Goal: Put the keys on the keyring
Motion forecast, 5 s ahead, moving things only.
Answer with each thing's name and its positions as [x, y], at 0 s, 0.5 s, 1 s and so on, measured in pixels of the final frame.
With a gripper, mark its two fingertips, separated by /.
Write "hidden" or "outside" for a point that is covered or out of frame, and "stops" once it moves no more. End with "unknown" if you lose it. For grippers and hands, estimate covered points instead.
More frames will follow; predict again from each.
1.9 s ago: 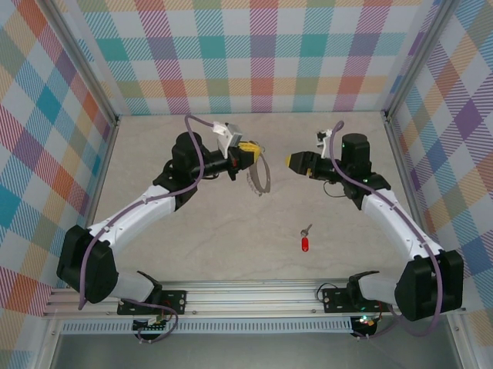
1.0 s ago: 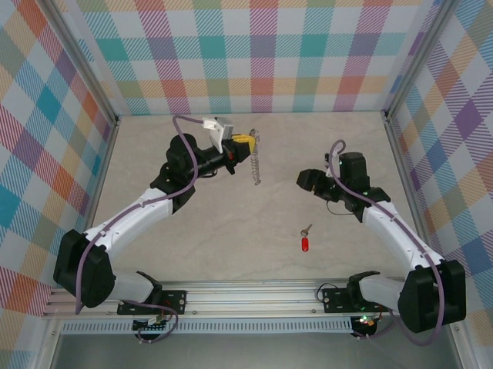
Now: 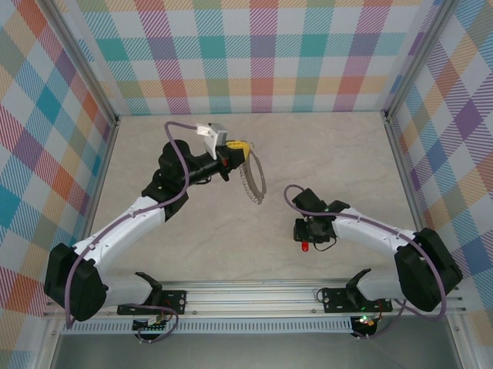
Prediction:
large metal keyring with small rings: [253, 175] [251, 173] [249, 166] [253, 168] [252, 170] [252, 171] [253, 171] [251, 169] [253, 171] [260, 173] [264, 171]
key with red tag: [306, 238] [305, 237] [305, 236] [304, 236] [304, 236] [304, 236] [304, 237] [298, 220] [300, 181] [290, 155] [286, 155]
robot's left gripper: [248, 146]/[248, 146] [246, 145]/[246, 145] [246, 145]/[246, 145] [246, 145]/[246, 145] [246, 144]/[246, 144] [246, 146]/[246, 146] [246, 146]/[246, 146] [246, 146]/[246, 146] [251, 149]/[251, 149] [259, 149]/[259, 150] [261, 147]/[261, 147]
robot's right gripper: [299, 236]/[308, 236] [298, 236]/[306, 236] [301, 234]/[304, 234] [299, 233]/[307, 233] [299, 230]/[306, 230] [300, 231]/[305, 231] [304, 230]/[304, 230] [300, 214]/[300, 214] [301, 170]/[301, 170] [292, 148]/[292, 148] [287, 143]/[287, 143]

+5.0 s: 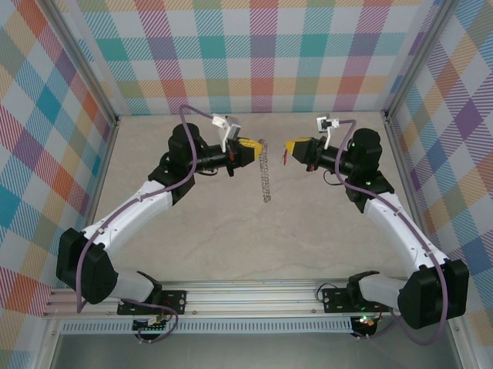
key with red tag: [286, 155] [280, 153] [274, 152] [273, 151] [273, 150] [272, 151] [271, 152] [270, 152] [271, 149] [271, 148] [271, 152]
robot's right gripper: [287, 143]/[287, 143] [279, 143]/[279, 143] [271, 142]/[271, 142] [270, 138]/[270, 138] [274, 141]/[274, 141] [277, 143]/[277, 143] [274, 144]/[274, 143] [271, 141]/[271, 141] [269, 139]/[269, 139] [273, 136]/[273, 136] [272, 144]/[272, 144]

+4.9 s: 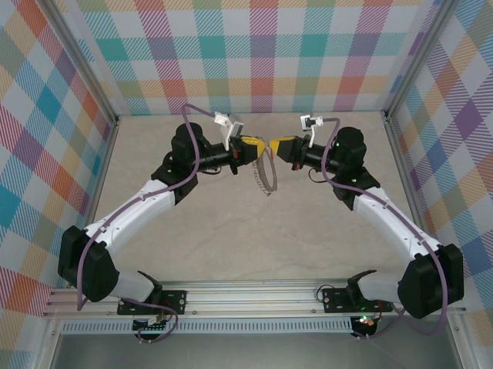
key with red tag: [271, 151] [272, 152] [270, 149] [271, 148] [271, 147] [271, 148] [271, 150] [272, 152] [276, 154] [278, 162] [274, 162]
robot's left gripper: [264, 145]/[264, 145] [265, 144]/[265, 144] [264, 138]/[264, 138] [264, 136]/[264, 136] [264, 136]/[264, 137] [264, 136]/[264, 136] [264, 136]/[265, 137] [257, 133]/[263, 138] [235, 116]/[258, 132] [231, 124]/[252, 135] [247, 135]/[259, 143]
robot's right gripper: [272, 142]/[272, 142] [272, 144]/[272, 144] [272, 139]/[272, 139] [290, 142]/[292, 141] [281, 133]/[283, 133] [270, 136]/[271, 135] [269, 137]/[269, 137] [270, 139]/[270, 139] [275, 139]/[275, 139] [275, 152]/[275, 152] [271, 148]/[271, 148]

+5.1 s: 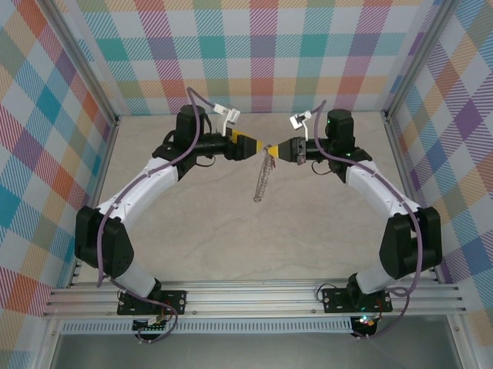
key with red tag: [273, 161] [269, 165] [266, 169] [264, 171] [264, 170] [264, 170] [265, 170] [265, 169] [265, 169] [263, 170] [258, 170]
robot's left gripper: [250, 138]/[260, 143] [252, 140]/[259, 144] [253, 150]/[259, 151] [252, 155]/[256, 156] [254, 159]/[257, 159] [255, 160]/[258, 161] [259, 163]/[260, 163] [260, 163]/[260, 163] [260, 161]/[260, 161] stops
robot's right gripper: [270, 151]/[270, 151] [265, 157]/[265, 157] [262, 163]/[262, 163] [261, 162]/[261, 162] [261, 161]/[261, 161] [261, 161]/[261, 161] [261, 162]/[261, 162] [262, 162]/[262, 162] [270, 159]/[269, 159] [261, 164]/[261, 164] [261, 169]/[261, 169]

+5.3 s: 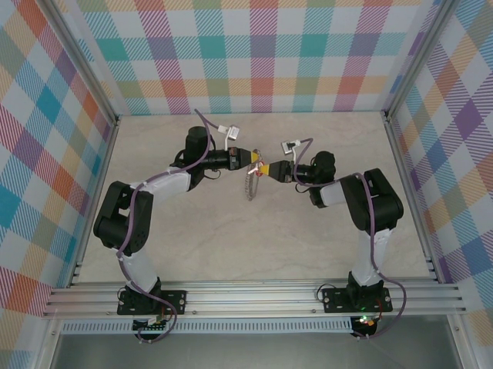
large metal keyring with small rings: [253, 175] [251, 175] [253, 175] [252, 172] [260, 171] [262, 175] [256, 171] [260, 166] [263, 164] [262, 167] [262, 170]
key with red tag: [256, 171] [254, 170] [254, 168] [262, 163] [263, 161] [264, 164] [261, 163] [264, 160] stops
robot's left gripper: [258, 157]/[258, 157] [257, 157]/[257, 157] [257, 155]/[257, 155] [258, 154]/[258, 154] [259, 154]/[259, 154] [259, 154]/[259, 154] [259, 154]/[259, 154] [251, 146]/[257, 146] [255, 136]/[257, 137] [256, 144]/[258, 146] [260, 145]/[262, 147]
robot's right gripper: [260, 169]/[260, 169] [256, 169]/[256, 169] [257, 170]/[257, 170] [275, 154]/[275, 155] [262, 152]/[263, 152] [262, 152]/[263, 153] [262, 153]/[262, 153] [266, 150]/[266, 150] stops

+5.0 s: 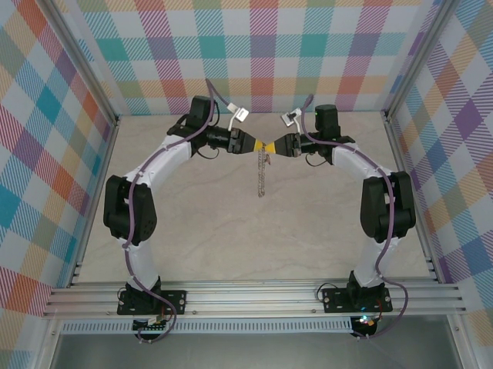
large metal keyring with small rings: [262, 170] [261, 168] [263, 171] [265, 170] [268, 167] [267, 165] [262, 163] [258, 159] [258, 157] [262, 161] [263, 161]
key with red tag: [267, 158] [268, 158] [269, 158] [271, 156] [273, 153] [273, 151] [271, 151] [268, 151] [272, 147] [273, 148] [267, 151]
robot's left gripper: [260, 145]/[262, 147] [263, 149]/[264, 150] [264, 150]/[264, 150] [267, 152]/[267, 152] [267, 144]/[267, 144] [267, 143]/[267, 143] [266, 141]/[266, 141] [265, 140]/[265, 140] [264, 136]/[264, 136] [265, 140]/[265, 140] [266, 140]/[266, 140]
robot's right gripper: [266, 149]/[266, 149] [266, 149]/[266, 149] [266, 149]/[266, 149] [268, 155]/[269, 155] [270, 158]/[271, 158] [271, 157]/[271, 157] [268, 159]/[268, 159] [264, 161]/[264, 161] [282, 155]/[286, 155] [280, 143]/[284, 144] [273, 151]/[273, 151]

